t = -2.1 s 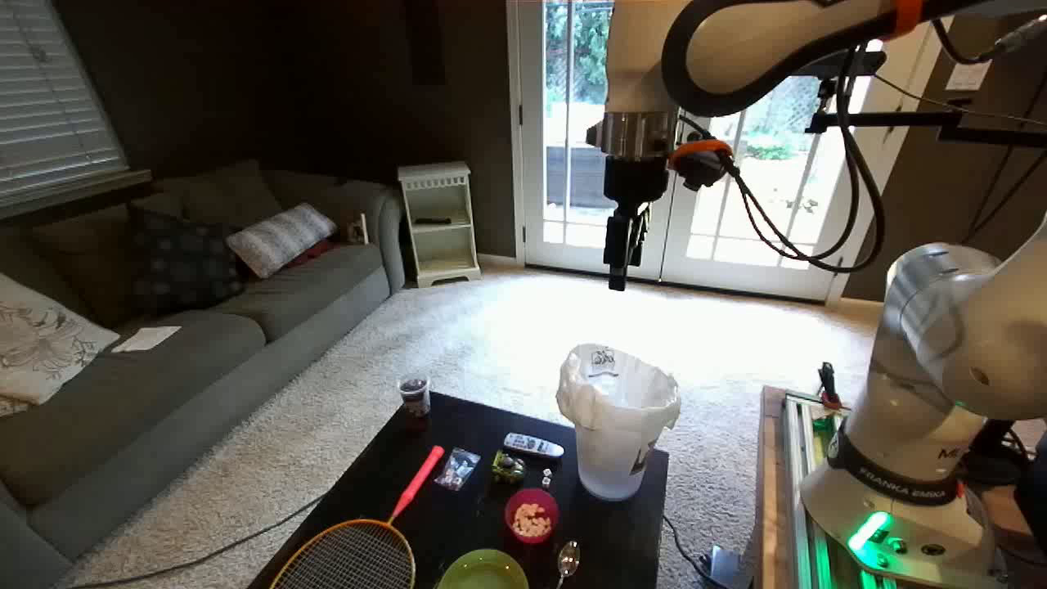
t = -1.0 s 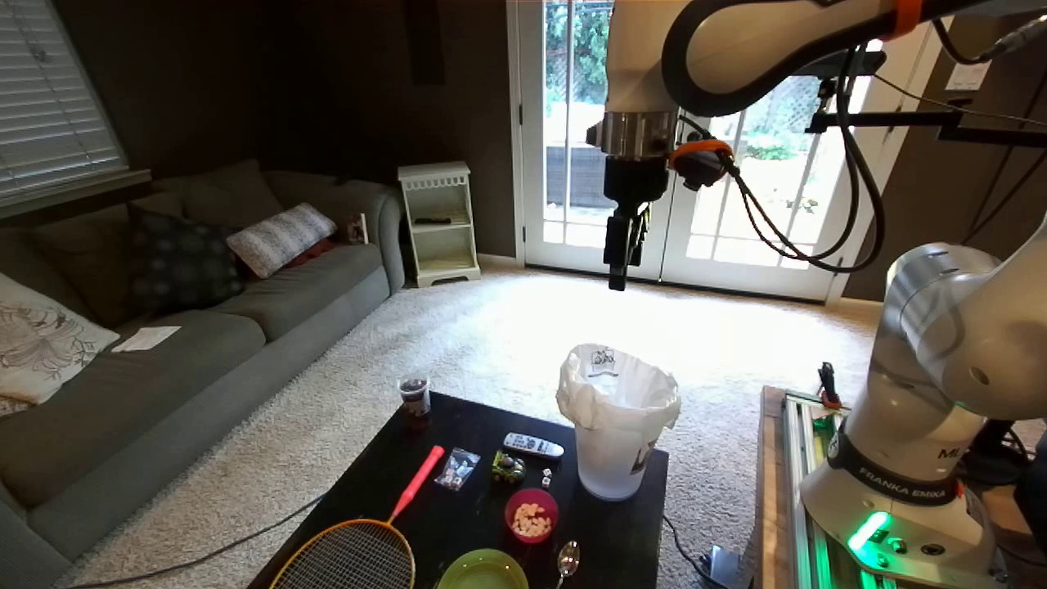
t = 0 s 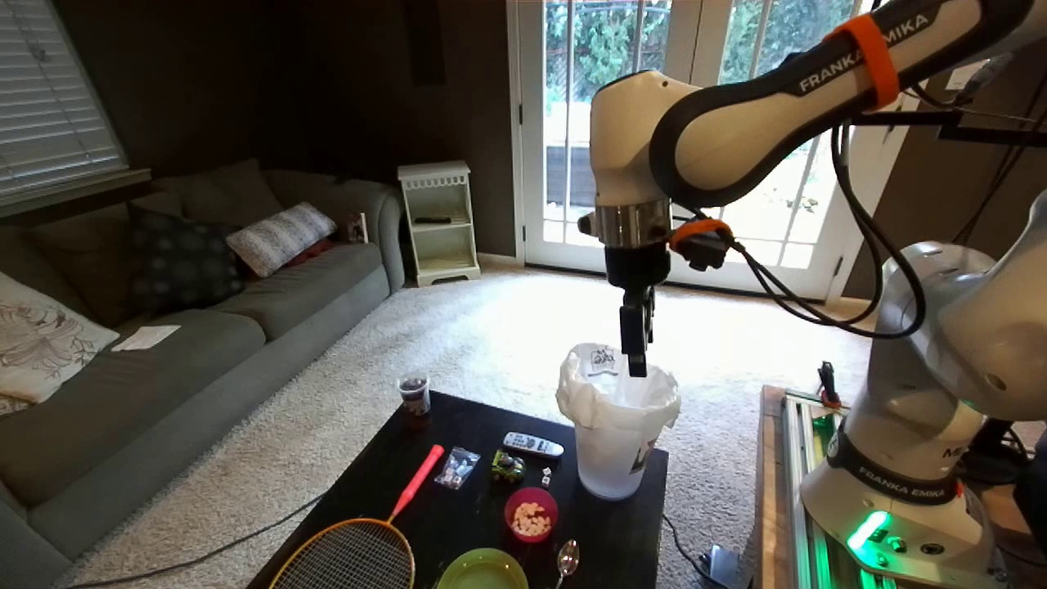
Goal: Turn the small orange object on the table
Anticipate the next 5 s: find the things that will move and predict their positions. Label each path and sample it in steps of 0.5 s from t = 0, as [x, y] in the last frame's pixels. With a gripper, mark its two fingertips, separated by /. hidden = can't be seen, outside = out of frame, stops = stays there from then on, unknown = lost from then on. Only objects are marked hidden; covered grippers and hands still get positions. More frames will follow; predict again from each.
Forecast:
gripper: [645, 340]/[637, 371] [638, 407]/[632, 440] [631, 459]/[626, 495] [627, 469]/[622, 505] [630, 480]/[624, 518] [617, 523]/[594, 568] [604, 536]/[570, 573] [606, 538]/[569, 574] [625, 579]/outside outside outside

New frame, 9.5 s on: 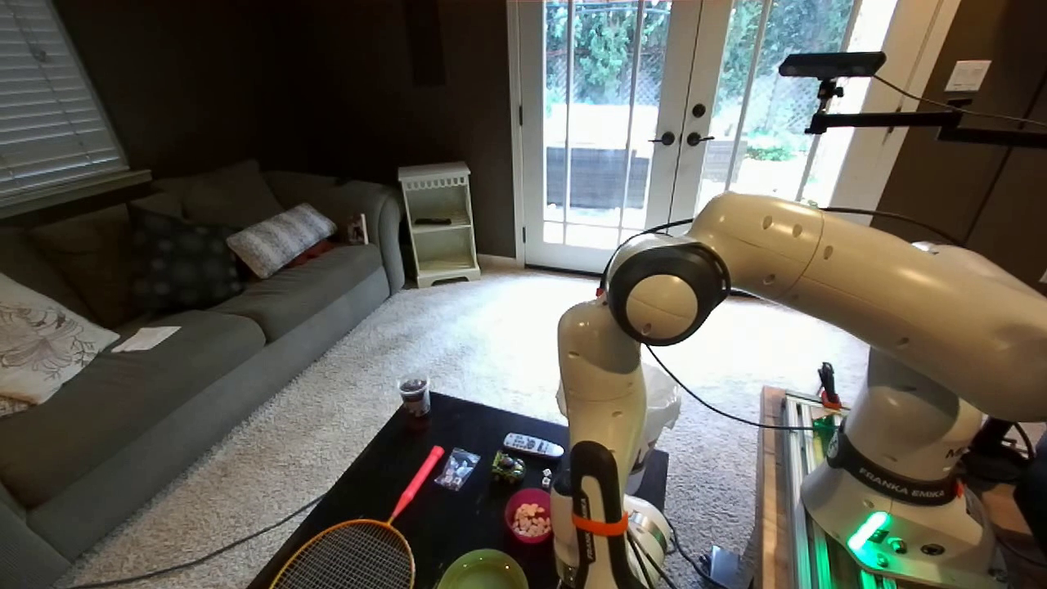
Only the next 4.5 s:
gripper: outside outside outside outside outside outside outside [571, 577]/outside [582, 566]/outside [590, 559]/outside

